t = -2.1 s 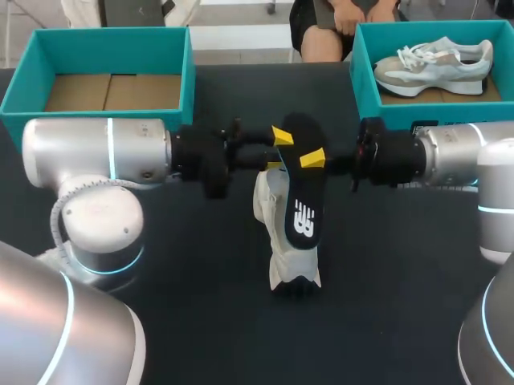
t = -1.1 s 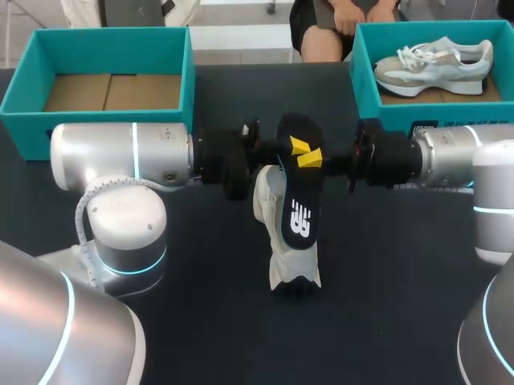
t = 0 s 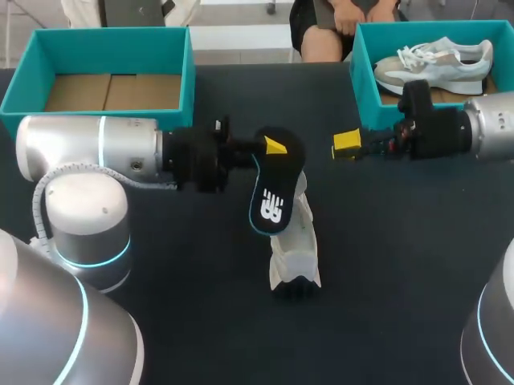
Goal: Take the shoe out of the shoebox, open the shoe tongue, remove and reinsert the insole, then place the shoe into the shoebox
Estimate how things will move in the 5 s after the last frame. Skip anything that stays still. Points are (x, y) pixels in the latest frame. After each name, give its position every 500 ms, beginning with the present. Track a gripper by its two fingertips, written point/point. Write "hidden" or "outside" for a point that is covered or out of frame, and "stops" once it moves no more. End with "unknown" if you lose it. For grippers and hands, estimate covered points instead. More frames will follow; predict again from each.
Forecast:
black insole: (277, 180) (265, 178) (256, 180) (257, 194) (258, 207) (260, 221) (267, 235) (273, 249) (275, 253) (276, 253) (282, 252)
robot's left gripper: (285, 155)/(285, 158) (282, 153)/(282, 156) (276, 173)/(276, 177) (276, 179)/(277, 183) (277, 185)/(277, 189) (281, 221)/(280, 225) (284, 236)/(283, 240) (287, 242)/(287, 245) stops
robot's right gripper: (333, 148)/(332, 157) (335, 153)/(334, 146) (330, 168)/(330, 138) (326, 177)/(326, 137) (329, 185)/(328, 145) (330, 221)/(327, 180) (323, 244)/(320, 203) (315, 251)/(312, 212) (313, 251)/(310, 211) (326, 249)/(319, 209) (325, 246)/(318, 207)

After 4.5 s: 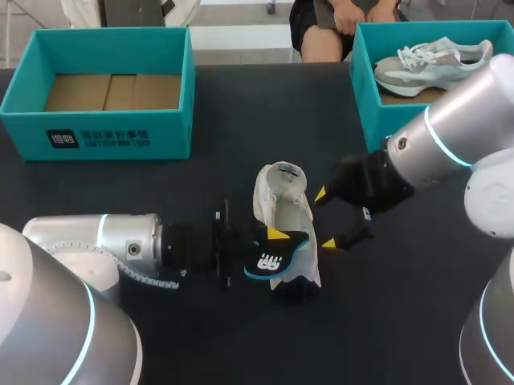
black insole: (276, 253) (282, 252) (288, 250) (290, 248) (292, 247) (292, 244) (296, 242) (290, 241) (289, 236) (291, 232) (294, 232)
robot's left gripper: (288, 242)/(288, 245) (289, 241)/(289, 245) (298, 240)/(298, 243) (300, 242)/(300, 246) (299, 241)/(299, 245) (296, 236)/(296, 239) (296, 232)/(296, 235) (298, 225)/(298, 229) (294, 233)/(294, 237) (294, 232)/(294, 235) (297, 227)/(298, 235)

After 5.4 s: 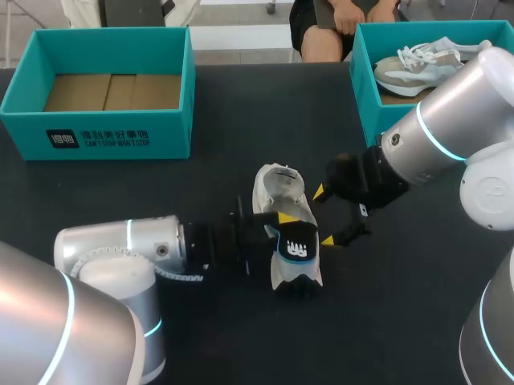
black insole: (296, 238) (294, 233) (293, 229) (293, 229) (293, 225) (292, 219) stops
robot's left gripper: (297, 224)/(299, 237) (291, 233)/(292, 240) (291, 236)/(291, 239) (292, 225)/(294, 235) (293, 236)/(294, 240) (292, 231)/(292, 234) (296, 231)/(297, 238) (298, 240)/(298, 242) (299, 228)/(299, 238) (299, 241)/(299, 245) (294, 238)/(294, 241)

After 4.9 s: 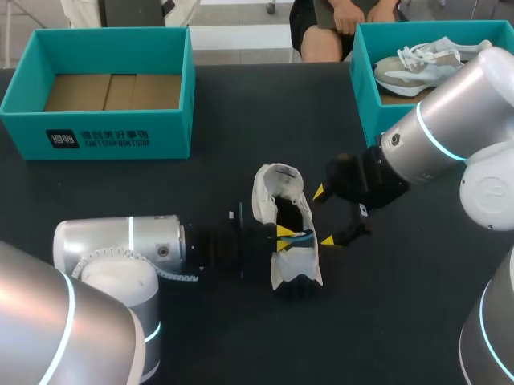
robot's left gripper: (293, 238)/(293, 241) (295, 232)/(295, 245) (292, 245)/(292, 247) (291, 235)/(290, 247) (284, 226)/(285, 248) (282, 213)/(277, 241) (283, 195)/(264, 238) (285, 194)/(263, 236) (293, 184)/(268, 212) (292, 192)/(290, 194) (289, 211)/(288, 211)
robot's right gripper: (325, 246)/(318, 207) (325, 246)/(318, 207) (325, 246)/(318, 207) (325, 246)/(318, 207) (325, 246)/(318, 207) (325, 246)/(318, 207) (349, 223)/(343, 184) (386, 185)/(373, 146) (396, 179)/(382, 139) stops

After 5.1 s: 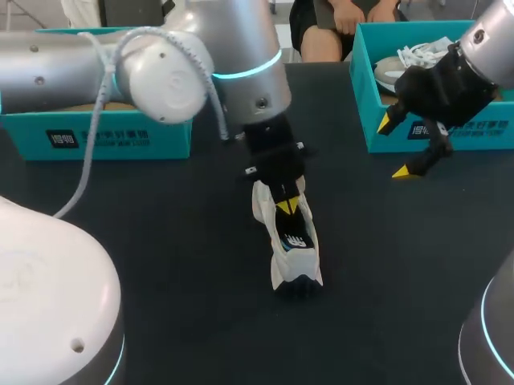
robot's left gripper: (289, 213)/(289, 213) (292, 233)/(291, 233) (293, 246)/(292, 246) (295, 248)/(294, 248) (291, 264)/(291, 265) (294, 243)/(293, 243) (293, 225)/(284, 227) (311, 219)/(270, 228) (312, 215)/(269, 224) (312, 195)/(269, 203) (309, 165)/(267, 175)

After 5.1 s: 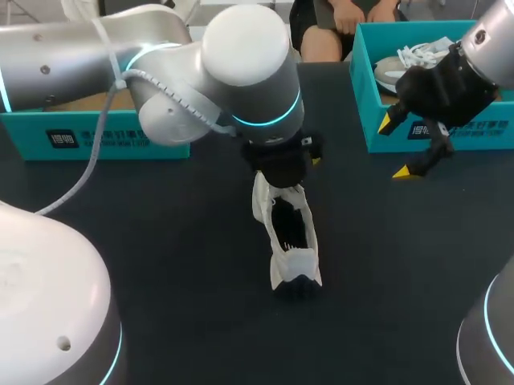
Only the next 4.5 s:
robot's left gripper: (309, 163)/(267, 172) (303, 164)/(275, 169) (289, 176)/(275, 177) (285, 191)/(274, 192) (288, 200)/(280, 200) (287, 199)/(280, 200) (283, 212)/(276, 213) (288, 203)/(281, 204) (290, 222)/(283, 223) (290, 197)/(264, 207)

